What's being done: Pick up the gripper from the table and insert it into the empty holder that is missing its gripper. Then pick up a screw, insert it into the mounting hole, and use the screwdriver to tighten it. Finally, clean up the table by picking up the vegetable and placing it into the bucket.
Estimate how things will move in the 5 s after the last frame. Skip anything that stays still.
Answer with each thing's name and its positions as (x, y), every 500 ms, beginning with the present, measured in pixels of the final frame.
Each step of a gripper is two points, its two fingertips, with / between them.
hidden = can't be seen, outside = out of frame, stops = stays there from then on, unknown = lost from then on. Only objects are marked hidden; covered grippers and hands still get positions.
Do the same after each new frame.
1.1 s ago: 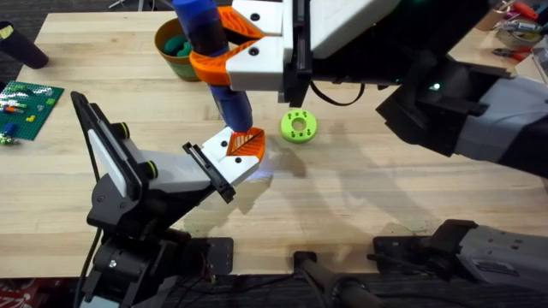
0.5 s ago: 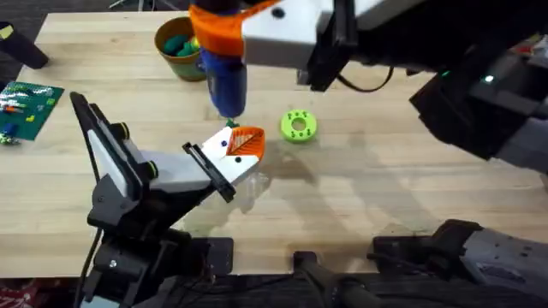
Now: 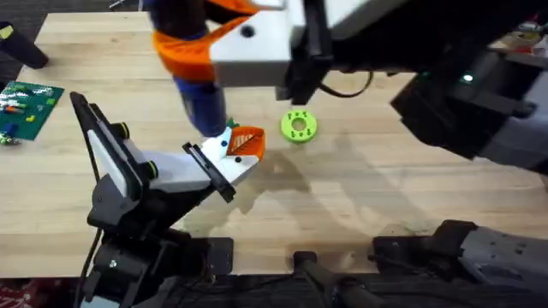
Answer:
blue electric screwdriver: (188, 50) (184, 61) (188, 60) (189, 62) (190, 64) stops
right gripper: (154, 41)/(163, 0) (154, 62)/(160, 14) (160, 63)/(166, 16) (161, 65)/(167, 20) (162, 68)/(167, 22) (162, 68)/(167, 23) (163, 68)/(167, 24) stops

